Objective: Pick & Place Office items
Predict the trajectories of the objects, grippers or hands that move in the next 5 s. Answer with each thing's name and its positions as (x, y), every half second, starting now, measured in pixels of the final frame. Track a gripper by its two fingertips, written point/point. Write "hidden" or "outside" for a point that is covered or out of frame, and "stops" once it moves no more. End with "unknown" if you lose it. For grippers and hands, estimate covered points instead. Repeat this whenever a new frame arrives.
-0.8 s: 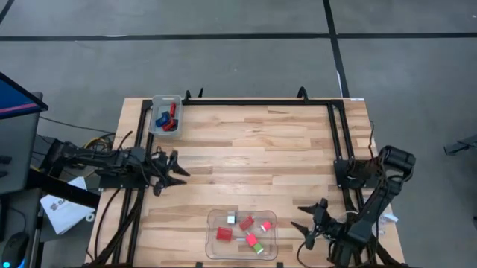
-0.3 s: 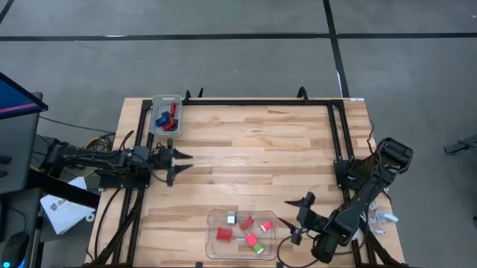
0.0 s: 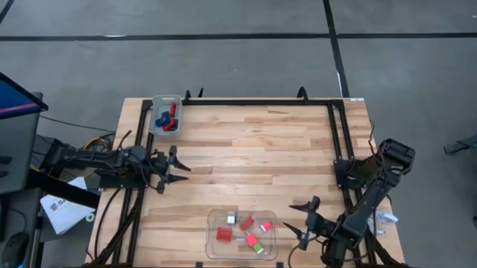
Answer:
robot's left gripper: (192, 172)/(189, 179) (190, 166)/(189, 174) (193, 157)/(193, 164) stops
robot's right gripper: (283, 222)/(289, 206) (293, 230)/(297, 213) (308, 230)/(310, 212) (287, 197)/(295, 181) (253, 188)/(253, 171) (283, 177)/(282, 161) (295, 170)/(295, 154) (299, 167)/(298, 153) stops

